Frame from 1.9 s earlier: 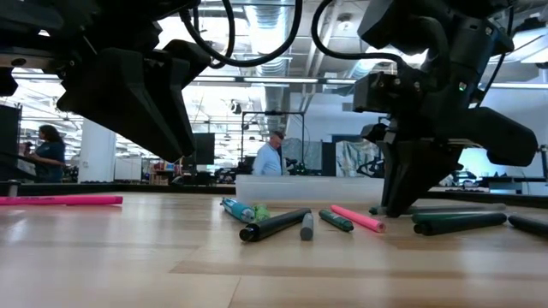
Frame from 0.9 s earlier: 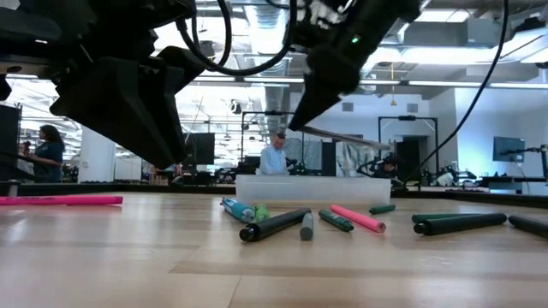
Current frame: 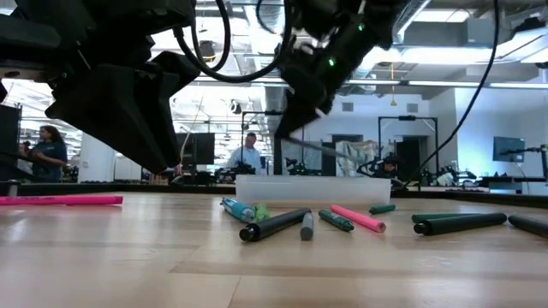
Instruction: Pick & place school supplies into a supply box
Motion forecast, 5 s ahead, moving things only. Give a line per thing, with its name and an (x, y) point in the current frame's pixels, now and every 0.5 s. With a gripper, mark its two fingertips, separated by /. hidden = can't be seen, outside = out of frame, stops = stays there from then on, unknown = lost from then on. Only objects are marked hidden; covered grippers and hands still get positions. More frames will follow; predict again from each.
robot's left gripper: (177, 164)/(165, 170) (176, 165)/(164, 170) (175, 165)/(163, 171) (159, 160)/(154, 167) (130, 161)/(125, 169) (178, 179)/(173, 185) (164, 163)/(159, 165) (106, 175)/(101, 176) (88, 193)/(81, 194) (74, 197)/(68, 197) (84, 212)/(78, 214)
robot's right gripper: (277, 136)/(277, 136) (271, 148)/(272, 148) (271, 141)/(274, 141) (311, 95)/(310, 95) (395, 50)/(385, 53) (448, 15)/(431, 19) (454, 23)/(436, 28) (456, 17)/(437, 22) stops

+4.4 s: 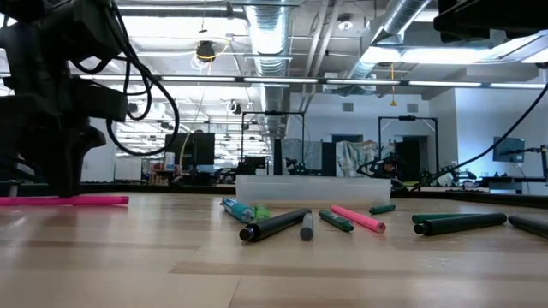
pink marker: (62, 200) (67, 201) (67, 201) (67, 201) (70, 199) (88, 188) (117, 176) (187, 155) (257, 134) (290, 151) (302, 182)
robot's left gripper: (74, 197)/(68, 197) (87, 209)/(81, 210) (84, 212)/(79, 214) (83, 213)/(79, 214) (83, 213)/(79, 214) (96, 203)/(92, 204) (144, 169)/(141, 169) (238, 99)/(238, 99) (275, 113)/(276, 112) (292, 136)/(293, 136) (291, 135)/(294, 136)

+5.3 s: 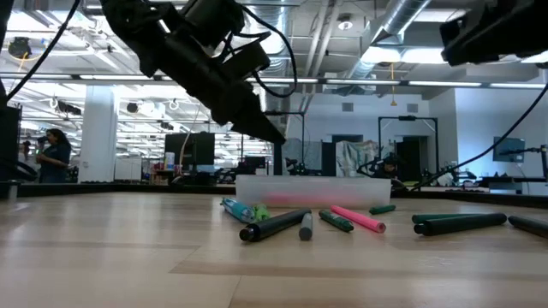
green crayon: (382, 209) (382, 209) (382, 209) (382, 209) (382, 209) (386, 209) (395, 209) (407, 210) (412, 210) stops
robot's left gripper: (282, 139)/(283, 141) (247, 126)/(243, 128) (208, 112)/(200, 117) (191, 103)/(184, 111) (191, 103)/(185, 111) (191, 103)/(185, 111) (191, 103)/(184, 111) (190, 104)/(184, 112) stops
robot's right gripper: (463, 51)/(445, 56) (430, 125)/(419, 125) (379, 162)/(371, 160) (363, 193)/(355, 189) (373, 202)/(365, 197) (380, 210)/(373, 205) (396, 218)/(390, 215) (409, 220)/(407, 219) (412, 222)/(410, 221) (434, 229)/(432, 228) (435, 229)/(434, 229)

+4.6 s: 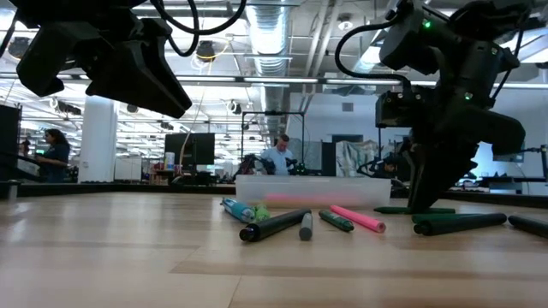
green crayon: (414, 210) (415, 210) (415, 210) (423, 212) (416, 183) hidden hidden hidden hidden hidden hidden
green crayon: (454, 218) (454, 218) (454, 218) (454, 218) (463, 220) stops
robot's left gripper: (189, 106)/(183, 114) (188, 107)/(181, 115) (188, 107)/(181, 115) (188, 108)/(181, 115) (188, 108)/(181, 115) (188, 107)/(181, 115) (189, 107)/(182, 115) (156, 128)/(153, 136) (64, 164)/(54, 172) outside outside
robot's right gripper: (434, 229)/(433, 229) (435, 229)/(434, 229) (435, 229)/(433, 228) (433, 221)/(433, 221) (423, 186)/(423, 186) (335, 145)/(335, 145) (329, 152)/(329, 149) (336, 144)/(337, 138) (345, 136)/(346, 130) (346, 131)/(348, 125) (347, 131)/(348, 126)

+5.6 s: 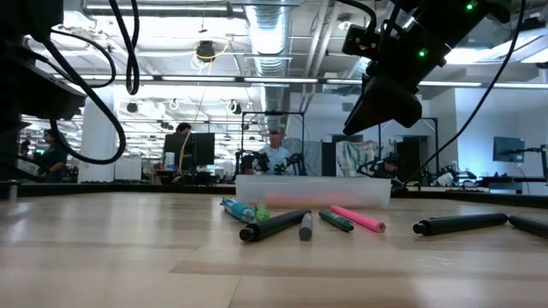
dark green crayon with white lettering: hidden hidden hidden hidden hidden hidden hidden hidden hidden (4, 210) (15, 212)
robot's left gripper: outside outside outside outside (5, 179)/outside (27, 180)/(17, 187) outside outside outside (35, 202)/(17, 210) (54, 179)/(42, 187)

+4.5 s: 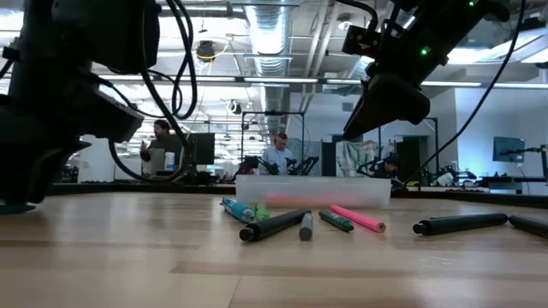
dark green crayon with white lettering: (4, 210) (15, 212) (29, 215) (42, 217) (51, 219) (49, 219) (49, 217) (53, 215) (54, 215) (57, 215) (62, 215)
robot's left gripper: (35, 202)/(17, 210) (54, 179)/(42, 187) (56, 191)/(40, 194) (57, 196)/(34, 195) (78, 198)/(60, 196) (74, 216)/(54, 216) (75, 219)/(55, 222) (67, 221)/(42, 226) (62, 228)/(56, 230) (77, 229)/(70, 231) (105, 222)/(100, 224)
robot's right gripper: (347, 136)/(347, 131) (347, 137)/(347, 131) (356, 153)/(357, 147) stops

